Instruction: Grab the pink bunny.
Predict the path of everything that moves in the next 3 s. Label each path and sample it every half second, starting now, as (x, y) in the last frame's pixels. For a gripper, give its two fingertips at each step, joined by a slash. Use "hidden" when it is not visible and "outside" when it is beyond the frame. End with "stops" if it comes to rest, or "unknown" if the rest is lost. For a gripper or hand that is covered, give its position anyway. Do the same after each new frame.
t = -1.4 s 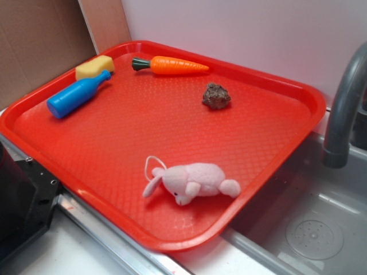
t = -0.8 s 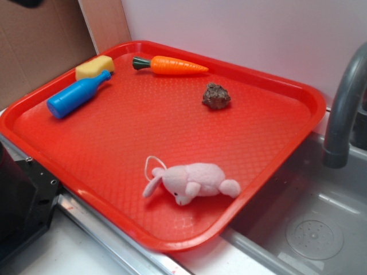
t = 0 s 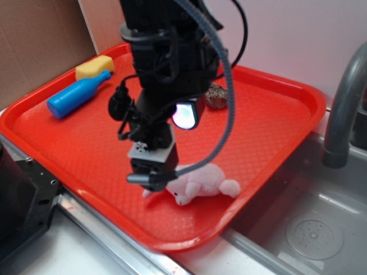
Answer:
pink plush bunny: (192, 182) (192, 182) (193, 182) (191, 180) (160, 140) (89, 58) (53, 36)
robot's right gripper: (195, 117)/(177, 163) (185, 141)/(169, 180) (194, 166)/(178, 206) (195, 172)/(186, 198) (174, 146)/(172, 171) (79, 55)/(90, 67) (39, 26)/(55, 32)

